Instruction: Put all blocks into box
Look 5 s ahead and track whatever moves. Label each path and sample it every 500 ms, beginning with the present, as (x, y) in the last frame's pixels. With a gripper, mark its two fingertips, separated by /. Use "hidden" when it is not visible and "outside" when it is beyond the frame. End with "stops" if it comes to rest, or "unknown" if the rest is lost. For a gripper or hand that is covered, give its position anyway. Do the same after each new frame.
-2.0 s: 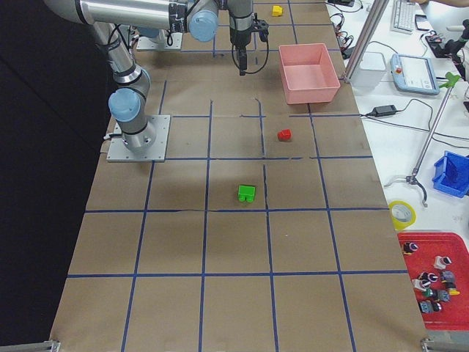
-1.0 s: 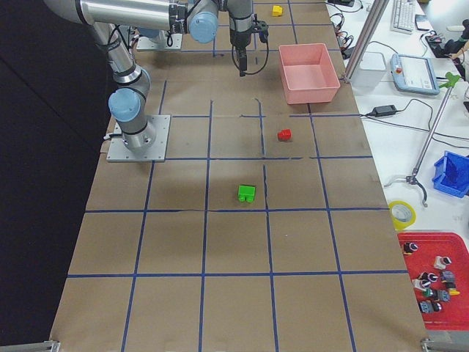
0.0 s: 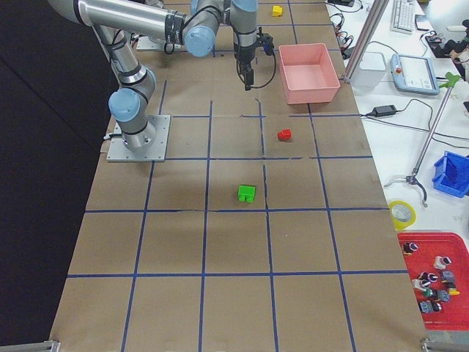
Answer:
green block: (247, 194) (247, 194) (247, 194) (247, 194) (247, 194) (247, 194) (247, 194) (247, 194) (247, 193) (248, 192) (263, 153)
robot's left gripper: outside outside outside outside outside/(240, 3) (243, 6)/(239, 11) (242, 8)/(238, 13) (243, 7)/(240, 11) outside outside outside
robot's right gripper: (243, 76)/(248, 91) (248, 110)/(251, 128) (250, 142)/(250, 161) (257, 171)/(255, 191) (253, 186)/(252, 206) (245, 182)/(244, 202) (245, 182)/(244, 201) (246, 184)/(245, 203) (245, 186)/(244, 202) (246, 187)/(245, 200) (254, 154)/(254, 167)

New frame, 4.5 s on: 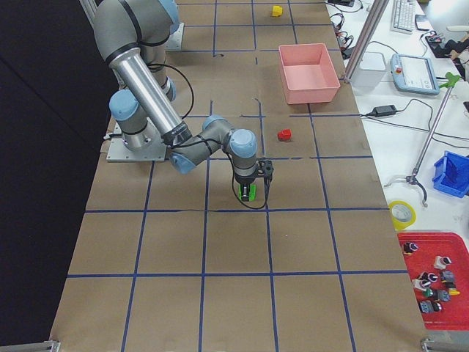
green block: (248, 192) (264, 149) (281, 107) (297, 64) (298, 72) (299, 81) hidden hidden hidden (299, 81) (299, 81)
robot's left gripper: outside outside outside/(304, 1) (309, 25)/(313, 30) (309, 39)/(313, 45) (308, 41)/(314, 49) (312, 20)/(319, 27) outside outside outside outside
robot's right gripper: (246, 186)/(245, 199) (256, 149)/(257, 163) (279, 87)/(283, 100) (295, 56)/(301, 68) (303, 50)/(311, 61) (306, 45)/(318, 60) (302, 72)/(313, 87) (292, 107)/(300, 124) (284, 123)/(290, 138) stops

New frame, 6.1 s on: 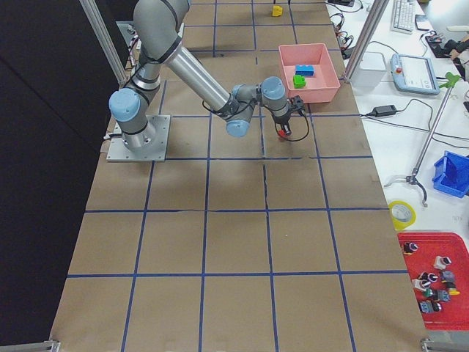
red block: (284, 133) (292, 108) (298, 90) (303, 77) (308, 64) (309, 60) (308, 61) (306, 62) (306, 62) (306, 62) hidden
yellow block: (277, 11) (277, 11) (278, 10) (279, 7) (280, 5) hidden hidden hidden hidden (306, 40) (306, 48)
robot's left gripper: (289, 6)/(275, 6) (284, 10)/(271, 9) (282, 13)/(270, 12) (282, 14)/(271, 13) (283, 11)/(275, 11) outside outside outside (301, 9)/(303, 15) (306, 42)/(309, 48) (305, 51)/(309, 58)
robot's right gripper: (286, 129)/(288, 135) (294, 113)/(296, 119) (303, 62)/(305, 68) (316, 39)/(319, 45) (321, 33)/(326, 42) (317, 32)/(325, 46) (303, 31)/(311, 47) (272, 32)/(278, 46) (243, 32)/(248, 46) (224, 36)/(228, 51) (226, 37)/(230, 51)

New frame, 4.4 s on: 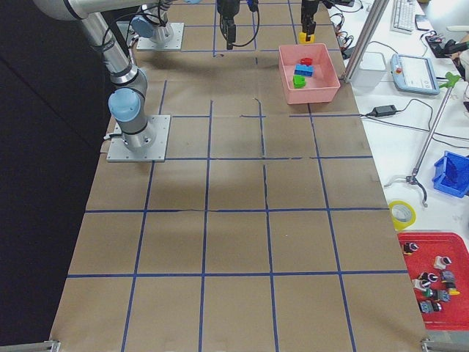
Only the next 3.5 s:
yellow block: (306, 38) (306, 46) (306, 54) (306, 60) stops
robot's left gripper: (305, 34)/(308, 40) (305, 51)/(308, 57) (307, 40)/(312, 49) (297, 15)/(301, 23) outside/(273, 6) outside stops

